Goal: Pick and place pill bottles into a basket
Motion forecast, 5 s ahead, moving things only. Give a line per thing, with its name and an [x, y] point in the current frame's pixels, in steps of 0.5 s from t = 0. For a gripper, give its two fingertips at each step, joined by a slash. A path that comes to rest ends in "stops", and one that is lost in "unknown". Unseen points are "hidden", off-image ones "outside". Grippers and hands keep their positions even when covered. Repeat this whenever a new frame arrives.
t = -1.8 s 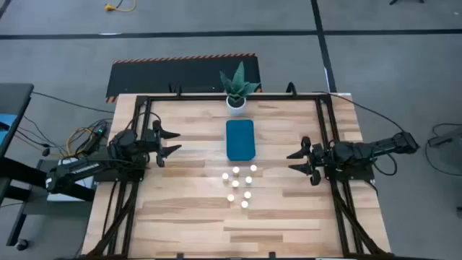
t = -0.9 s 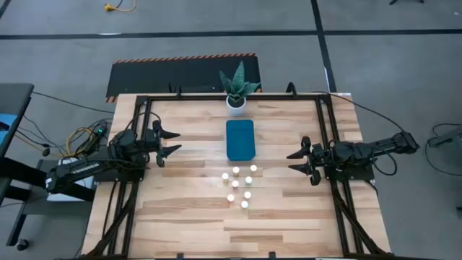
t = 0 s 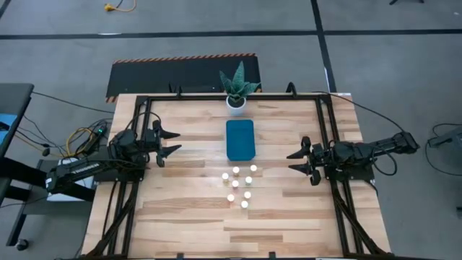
robot's left gripper: [181, 136]/[182, 145] [181, 136]/[182, 145] [178, 130]/[180, 133] [174, 121]/[174, 124] [178, 115]/[180, 122] [202, 153]/[202, 161] [210, 170]/[209, 179] [219, 168]/[218, 177] [223, 170]/[222, 179] [226, 171]/[225, 180] [229, 174]/[228, 183]

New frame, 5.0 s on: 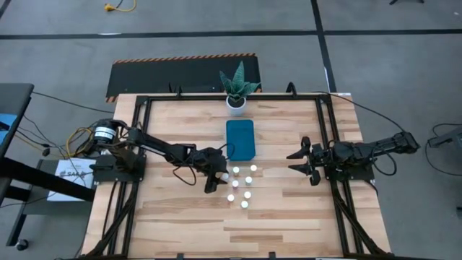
white-capped yellow pill bottle: [225, 178] [224, 178] [227, 174] [232, 160] [236, 130] stops
robot's left gripper: [229, 174]/[228, 183] [228, 175]/[227, 181] [230, 172]/[230, 177] [235, 158]/[234, 162] [238, 127]/[239, 132] stops

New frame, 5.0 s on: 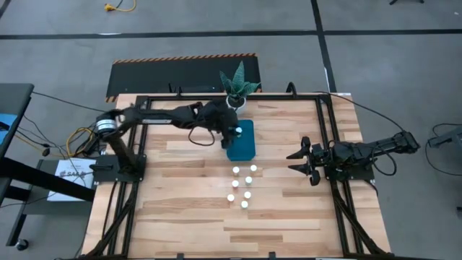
white-capped tan pill bottle: [236, 171] [236, 171] [236, 171] [236, 171] [236, 171] [236, 171] [236, 171] [240, 169] [251, 142] [250, 136] [250, 136]
robot's left gripper: [239, 128]/[240, 134] [229, 153]/[228, 161] [227, 165]/[225, 172] [231, 169]/[229, 176] [235, 168]/[234, 174] [241, 167]/[239, 174] [241, 167]/[239, 174] [242, 169]/[242, 173] [259, 139]/[259, 143] [252, 131]/[253, 136] [252, 137]/[253, 141]

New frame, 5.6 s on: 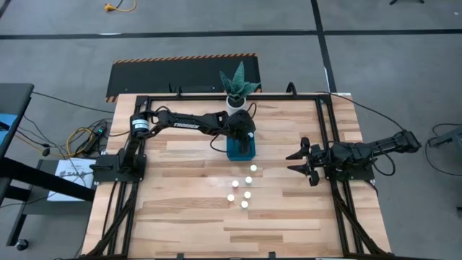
robot's left gripper: [252, 134]/[253, 138] [251, 129]/[252, 134] [251, 129]/[252, 133] [249, 130]/[251, 134] [250, 131]/[252, 136] [248, 130]/[251, 139] [239, 154]/[238, 164] [235, 174]/[231, 184] [237, 176]/[234, 186] [237, 182]/[234, 192] [239, 183]/[236, 193]

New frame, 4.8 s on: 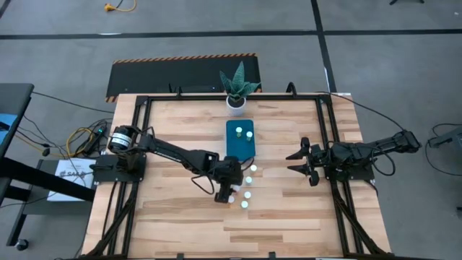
white-capped pink pill bottle: [235, 188] [236, 190] [237, 178] [237, 158] [238, 137] [238, 139] [238, 144] [238, 144] [238, 144] hidden hidden
robot's left gripper: [239, 181]/[236, 191] [239, 186]/[236, 196] [240, 187]/[238, 194] [241, 171]/[240, 176] [241, 135]/[242, 139] [240, 141]/[241, 145] [239, 141]/[241, 146] [244, 134]/[245, 141] [250, 150]/[250, 158] [246, 161]/[245, 168] [230, 183]/[227, 191]

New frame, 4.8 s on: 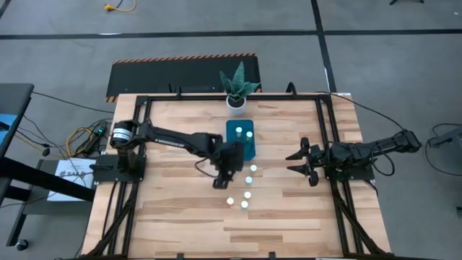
white-capped orange pill bottle: [230, 202] [230, 202] [230, 202] [230, 202] [230, 202] [230, 202] [230, 202] [235, 172] [242, 131] [237, 131] [233, 131]
robot's left gripper: [235, 174]/[233, 181] [226, 189]/[223, 197] [227, 197]/[223, 204] [228, 197]/[226, 205] [234, 197]/[231, 205] [234, 197]/[232, 204] [234, 197]/[233, 202] [237, 169]/[237, 173] [243, 130]/[245, 134] [232, 120]/[234, 124] [232, 127]/[234, 131]

